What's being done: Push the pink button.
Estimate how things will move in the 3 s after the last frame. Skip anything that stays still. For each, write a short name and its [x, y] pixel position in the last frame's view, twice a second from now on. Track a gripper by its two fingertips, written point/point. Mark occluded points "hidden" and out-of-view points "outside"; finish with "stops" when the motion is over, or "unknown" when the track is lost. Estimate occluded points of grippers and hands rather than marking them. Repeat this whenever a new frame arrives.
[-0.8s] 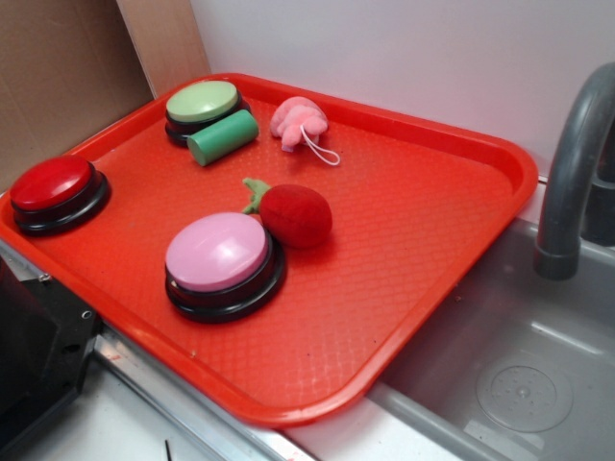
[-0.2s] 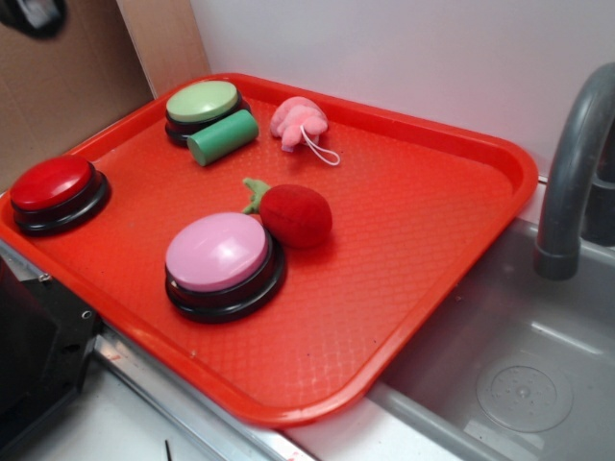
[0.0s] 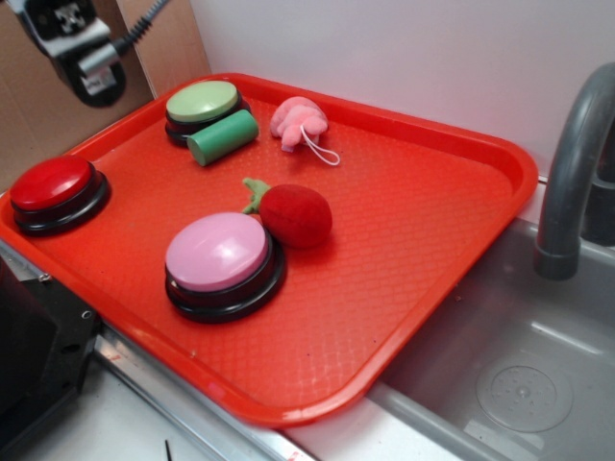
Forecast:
robot's right gripper: [82, 57]/[115, 91] [170, 151]/[191, 198] [222, 209]/[237, 261] [231, 225]/[242, 280] [232, 217]/[241, 274] [212, 171]/[225, 227] [212, 150]/[226, 207]

